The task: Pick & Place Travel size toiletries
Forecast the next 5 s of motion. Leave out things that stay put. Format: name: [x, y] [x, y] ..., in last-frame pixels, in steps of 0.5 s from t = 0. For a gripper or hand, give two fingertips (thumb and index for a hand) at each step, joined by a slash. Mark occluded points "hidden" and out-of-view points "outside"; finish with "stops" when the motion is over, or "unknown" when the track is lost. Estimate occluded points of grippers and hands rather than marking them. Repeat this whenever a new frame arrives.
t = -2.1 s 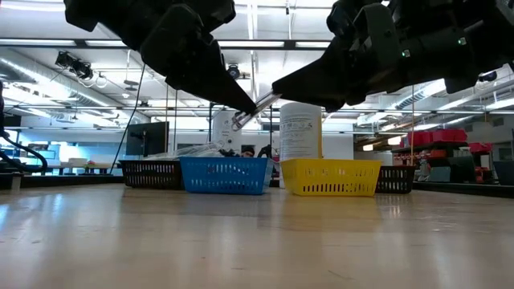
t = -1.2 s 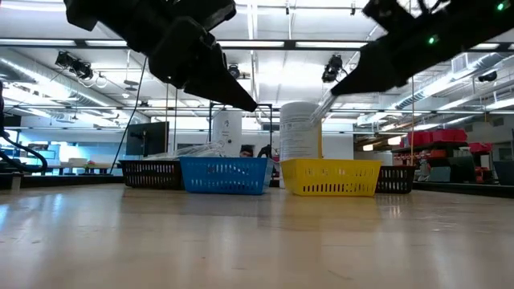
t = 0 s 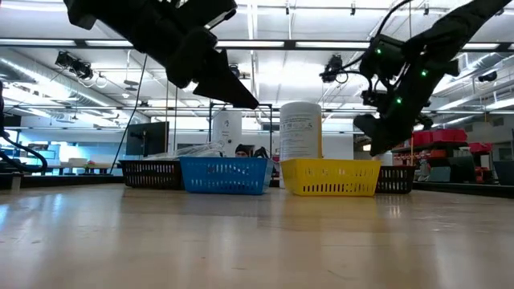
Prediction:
robot's left gripper: [253, 102]/[255, 104] [253, 101]/[255, 103] [253, 101]/[255, 104] [253, 101]/[255, 103] [249, 101]/[251, 104] [191, 42]/[195, 42] [138, 50]/[141, 46] [126, 88]/[128, 84] [129, 84]/[130, 81] stops
robot's right gripper: [372, 155]/[378, 153] [361, 155]/[367, 155] [335, 137]/[341, 140] [328, 136]/[333, 140] [318, 120]/[321, 126] [323, 78]/[324, 86] [377, 32]/[371, 39] [401, 46]/[393, 53] [403, 68]/[395, 75] stops

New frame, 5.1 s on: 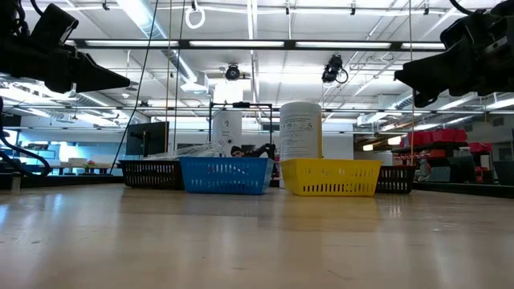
blue plastic basket: [226, 175] [226, 175] [226, 175] [226, 175] [226, 175] [226, 175] [226, 175] [263, 166] [263, 106] [300, 84] [449, 145]
yellow plastic basket: [331, 177] [331, 177] [331, 177] [331, 177] [331, 177] [331, 177] [331, 177] [350, 177] [354, 177] stops
hand on the left: outside outside outside outside outside outside [250, 149]/[238, 154] [307, 140]/[285, 136] [250, 103]/[242, 79] [251, 79]/[252, 40] [355, 128]/[333, 96]
hand on the right: outside outside outside outside outside outside [337, 178]/[357, 201] [350, 144]/[350, 170] [384, 99]/[360, 144] [430, 49]/[371, 116] [494, 108]/[451, 172]

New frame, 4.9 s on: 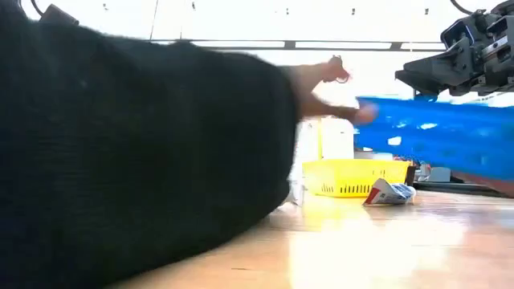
blue plastic basket: [440, 136] [486, 180] [488, 180] [488, 180] [488, 180] [488, 180] [488, 180] hidden hidden hidden [488, 180]
white and red toothpaste tube: [390, 193] [390, 193] hidden [408, 194] [336, 83] [310, 74] [305, 92] [308, 121] [311, 149] [309, 178] [307, 195]
white toothpaste tube: [259, 193] [263, 193] [292, 192] [273, 193] stops
hand on the left: [373, 114]/[347, 75] [286, 185]/[279, 180] [283, 185]/[272, 173] [172, 183]/[165, 178] [296, 74]/[289, 117] [294, 61]/[276, 70] [290, 88]/[275, 85] [289, 120]/[276, 115] [290, 143]/[274, 136] outside outside
hand on the right: [494, 108]/[451, 172] outside [357, 201]/[361, 191] [404, 193]/[405, 181] [328, 92]/[333, 68] [301, 75]/[325, 61] [289, 97]/[315, 80] [289, 132]/[306, 107] [290, 163]/[299, 132] outside outside

